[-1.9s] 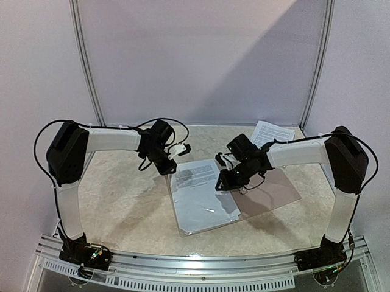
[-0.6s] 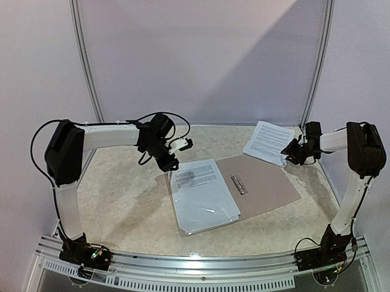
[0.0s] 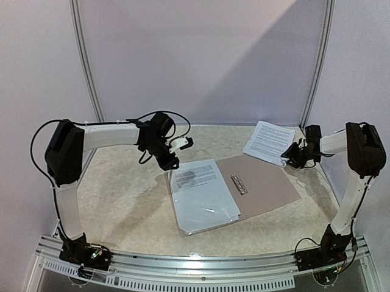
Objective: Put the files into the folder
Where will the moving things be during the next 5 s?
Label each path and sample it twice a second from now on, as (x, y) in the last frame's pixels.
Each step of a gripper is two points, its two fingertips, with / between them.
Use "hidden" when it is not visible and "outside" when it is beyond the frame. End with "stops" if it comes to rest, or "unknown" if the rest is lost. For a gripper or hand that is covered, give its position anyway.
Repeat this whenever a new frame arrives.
white sheet with dense printed text: (269, 143) (269, 143) (267, 142) (265, 141) (250, 114) (235, 88) (189, 137) (226, 166) (230, 175) (232, 179) (230, 182)
robot's left gripper: (173, 159)/(177, 168) (173, 159)/(177, 168) (172, 159)/(177, 168) (172, 159)/(177, 168) (171, 159)/(176, 168) (161, 153)/(167, 162) (143, 135)/(150, 144) (184, 183)/(184, 204) (185, 188)/(183, 209) (186, 189)/(184, 209) (189, 191)/(186, 209)
robot's right gripper: (282, 155)/(287, 161) (281, 154)/(286, 161) (278, 151)/(281, 157) (274, 146)/(277, 152) (271, 141)/(271, 141) (240, 88)/(240, 88) (207, 136)/(207, 136) (244, 171)/(244, 171) (246, 172)/(246, 172) (245, 177)/(245, 177) (243, 182)/(243, 182)

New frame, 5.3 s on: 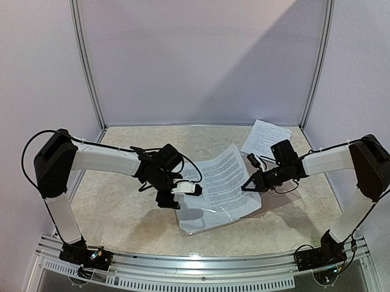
white sheet with dense printed text: (228, 184) (228, 186) (217, 183) (210, 181) (208, 184) (205, 185) (205, 187) (206, 189) (208, 192) (205, 192) (203, 188)
robot's left gripper: (181, 191)/(179, 209) (173, 197)/(171, 211) (176, 196)/(175, 211) stops
robot's right gripper: (242, 188)/(244, 189) (244, 195)/(244, 195) (233, 194)/(233, 194) (229, 191)/(229, 191) (225, 192)/(226, 192) (221, 196)/(221, 196) (223, 199)/(223, 199) (222, 198)/(226, 201) (230, 201)/(232, 202) (228, 205)/(228, 205) (224, 199)/(224, 199)

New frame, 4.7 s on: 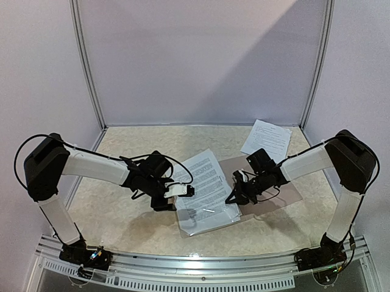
open brown folder with clip: (229, 189) (229, 189) (231, 193) (231, 194) (233, 195) (235, 195) (235, 195) (235, 195) (235, 195) (235, 195) (232, 198)
white sheet with dense printed text: (204, 189) (203, 187) (207, 196) (207, 196) (209, 199) (211, 200) (211, 200) (211, 200) (211, 200) (211, 200) (210, 207)
robot's left gripper: (176, 195)/(175, 210) (176, 195)/(175, 210) (176, 195)/(175, 210) (176, 195)/(175, 210) (176, 195)/(175, 210) (166, 189)/(166, 203) (165, 178)/(167, 188) (163, 172)/(165, 182) (160, 169)/(163, 180) (158, 171)/(161, 182) (154, 167)/(158, 178)
robot's right gripper: (226, 202)/(227, 202) (224, 200)/(224, 200) (228, 208)/(228, 208) (232, 209)/(234, 210) (236, 214)/(236, 214) (237, 204)/(246, 206) (229, 175)/(237, 175) (227, 178)/(234, 177) (243, 181)/(249, 180) (243, 188)/(247, 186) (239, 192)/(242, 191)

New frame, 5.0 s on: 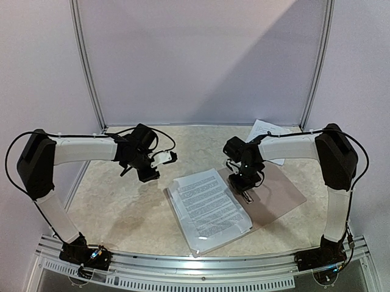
open brown folder with clip: (232, 198) (223, 201) (214, 204) (207, 207) stops
white sheet with dense printed text: (210, 207) (202, 212) (194, 217) (188, 221) stops
robot's left gripper: (154, 166)/(157, 178) (152, 162)/(155, 175) (183, 163)/(185, 173) (184, 176)/(186, 186) (194, 173)/(196, 183) (194, 178)/(195, 187) (194, 178)/(195, 187) (193, 178)/(195, 187) (194, 178)/(195, 188) (193, 176)/(195, 188) (196, 177)/(196, 191)
robot's right gripper: (238, 192)/(241, 191) (211, 199)/(215, 196) (216, 189)/(225, 186) (233, 209)/(239, 210) (227, 204)/(231, 205) stops

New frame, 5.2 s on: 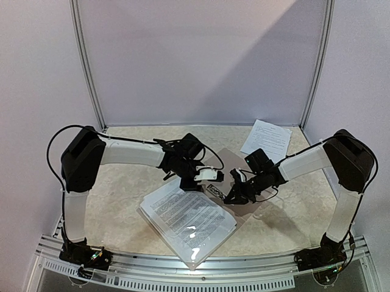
white sheet with dense printed text: (190, 218) (191, 217) (192, 217) (192, 217) (195, 219) (197, 221) (201, 221) (207, 222) (211, 221) (214, 221) (214, 221)
robot's left gripper: (204, 179)/(202, 192) (213, 182)/(210, 191) (214, 185)/(210, 192) (213, 187)/(210, 192) (213, 189)/(210, 194) (213, 189)/(210, 194) stops
robot's right gripper: (227, 203)/(228, 203) (227, 200)/(228, 201) (228, 200)/(228, 200) (229, 201)/(229, 201) (230, 198)/(231, 199) (230, 199)/(230, 199) (230, 194)/(230, 194) (229, 191)/(229, 192) (227, 188)/(228, 188) stops

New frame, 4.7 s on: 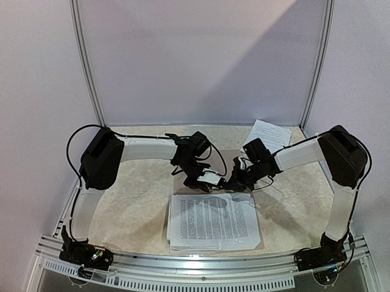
open brown folder with clip: (213, 200) (213, 200) (213, 200) (213, 200) (213, 199) (212, 199) (208, 202) (204, 205) stops
white sheet with dense printed text: (214, 221) (214, 221) (215, 221) (215, 220) (214, 220) (214, 220) (206, 222) (196, 226) stops
robot's left gripper: (210, 189)/(207, 194) (210, 189)/(207, 194) (210, 189)/(207, 194) (207, 186)/(202, 195) (201, 184)/(199, 192) (201, 185)/(200, 191) (201, 187)/(199, 193) (200, 190)/(198, 195) (201, 190)/(200, 194) stops
robot's right gripper: (226, 187)/(226, 187) (224, 185)/(225, 186) (224, 186)/(225, 186) (224, 186)/(225, 187) (223, 186)/(224, 187) (222, 186)/(224, 186) (222, 190)/(224, 190) (220, 196)/(222, 197) (220, 199)/(221, 199) (219, 201)/(222, 202) (222, 197)/(224, 199)

